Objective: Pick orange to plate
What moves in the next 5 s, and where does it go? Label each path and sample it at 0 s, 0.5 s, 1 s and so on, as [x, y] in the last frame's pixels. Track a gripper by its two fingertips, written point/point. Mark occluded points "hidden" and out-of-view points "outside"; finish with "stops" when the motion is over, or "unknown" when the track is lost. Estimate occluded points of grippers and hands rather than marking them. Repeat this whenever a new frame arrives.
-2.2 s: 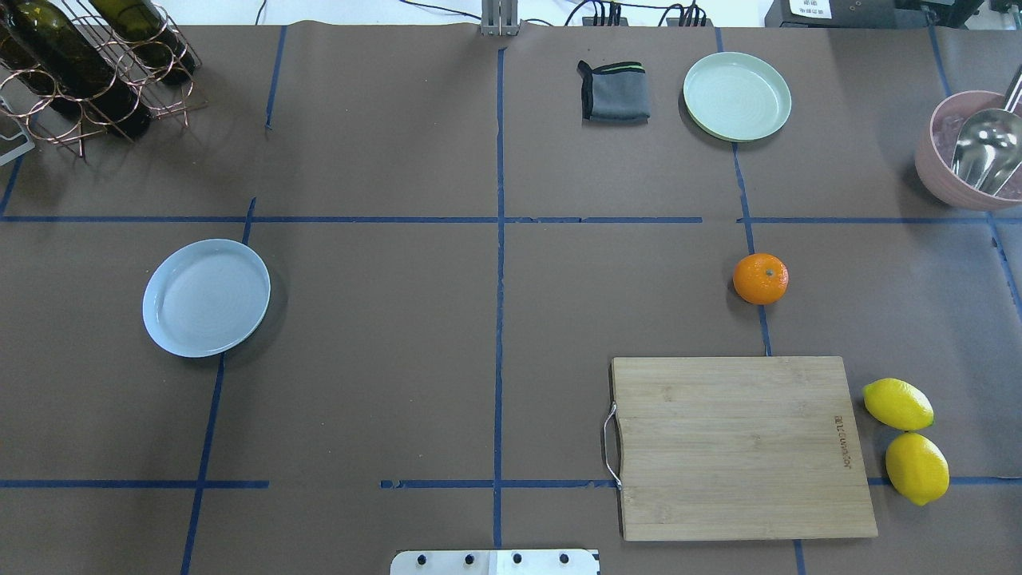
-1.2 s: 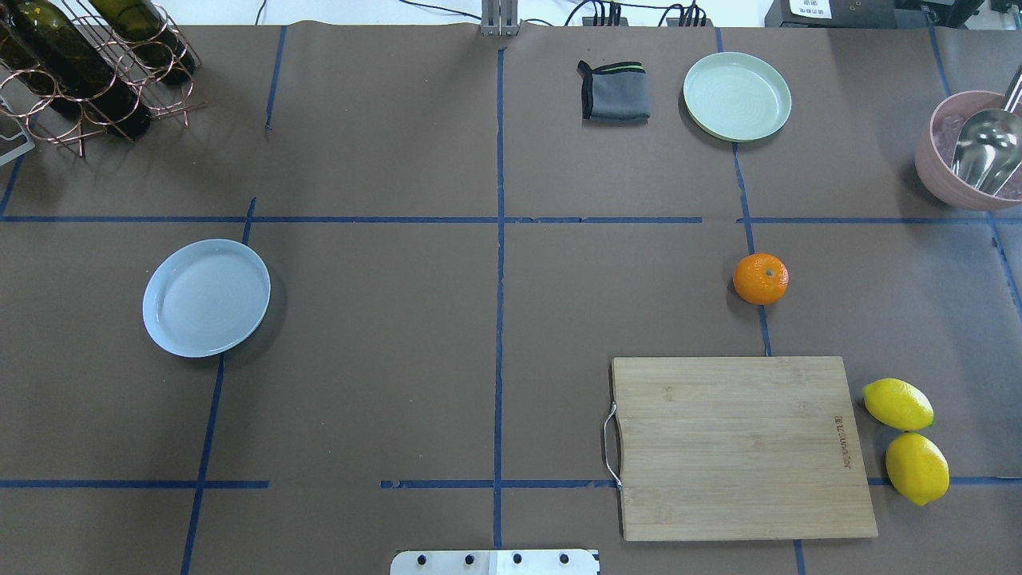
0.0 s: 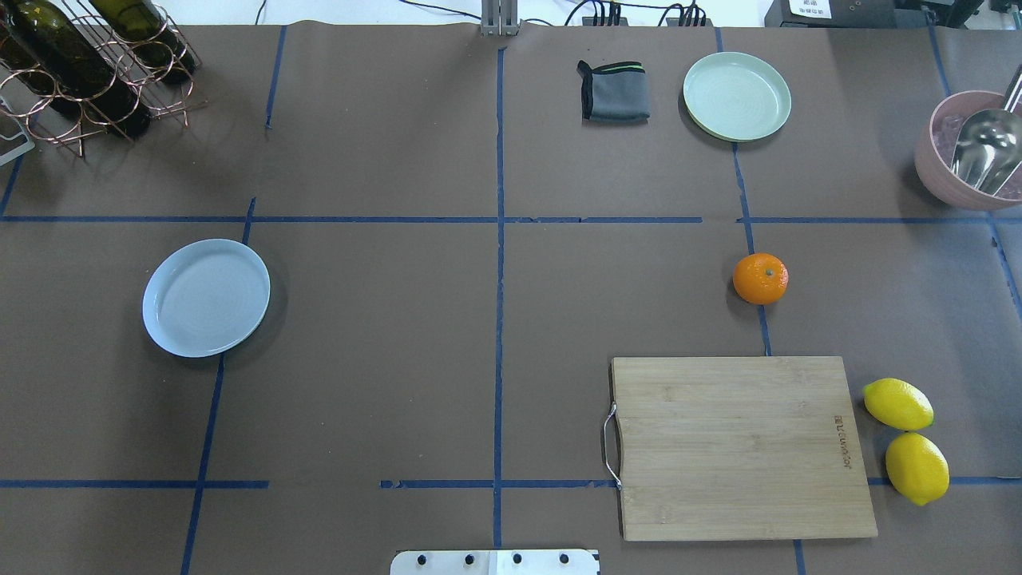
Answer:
light blue plate: [206, 297] [206, 297] [206, 297] [206, 297] [206, 297] [206, 297] [220, 295] [254, 283] [393, 245] [493, 266] [509, 277]
robot's left gripper: outside [77, 238]/[119, 249] [118, 269]/[153, 274] [138, 284]/[163, 287] [145, 287]/[164, 290] [153, 290]/[166, 292] [165, 288]/[166, 289] [204, 267]/[205, 267] [341, 232]/[342, 232] [444, 260]/[446, 259] [451, 270]/[454, 270]

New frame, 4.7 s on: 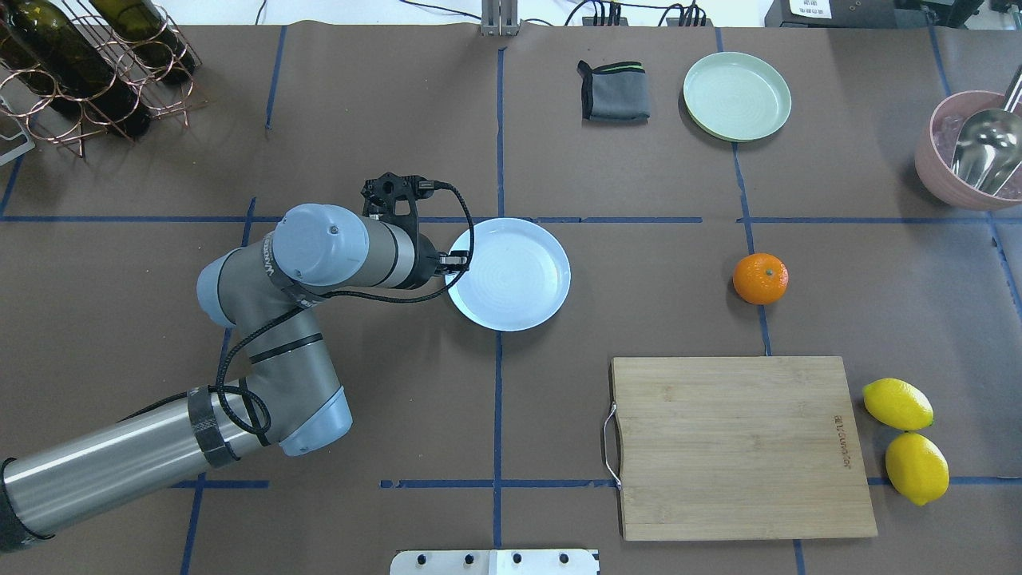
robot's left gripper: [450, 266]/[452, 266] [447, 271]/[458, 270] [397, 249]/[450, 252] [207, 153]/[267, 169] outside outside outside stops
robot's right gripper: outside outside outside outside outside [929, 174]/[982, 157] [794, 226]/[851, 211] [748, 264]/[805, 248] [738, 277]/[794, 260] [736, 285]/[791, 267] [733, 291]/[786, 274]

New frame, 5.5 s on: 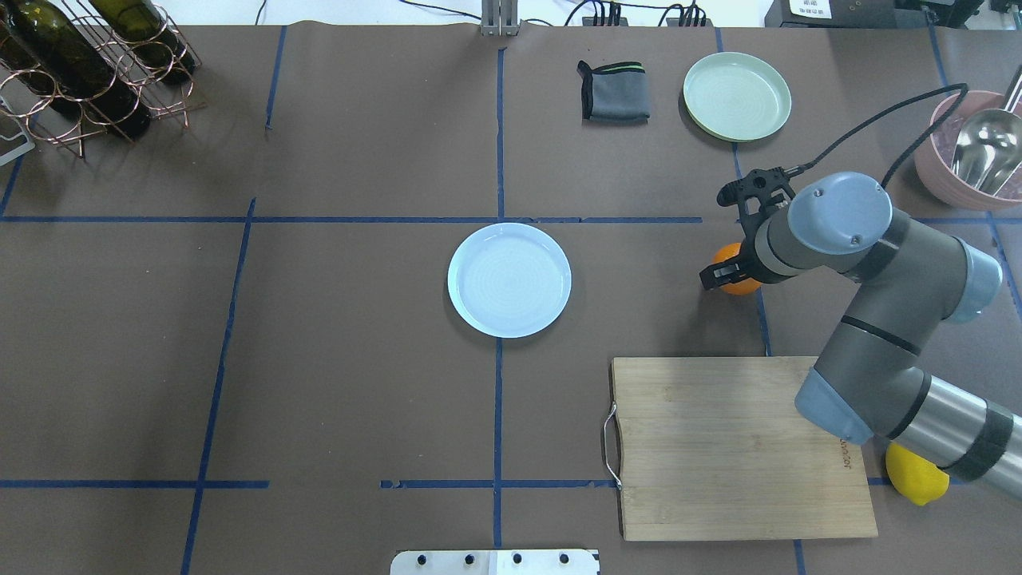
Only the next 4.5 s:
orange: [739, 268] [563, 236] [517, 249] [506, 265] stops
robot's right gripper: [672, 267]/[718, 254] [534, 238]/[583, 234] [487, 264]/[535, 261] [480, 272]/[536, 269] [484, 226]/[545, 223] [669, 141]/[730, 124] [981, 153]/outside outside outside outside

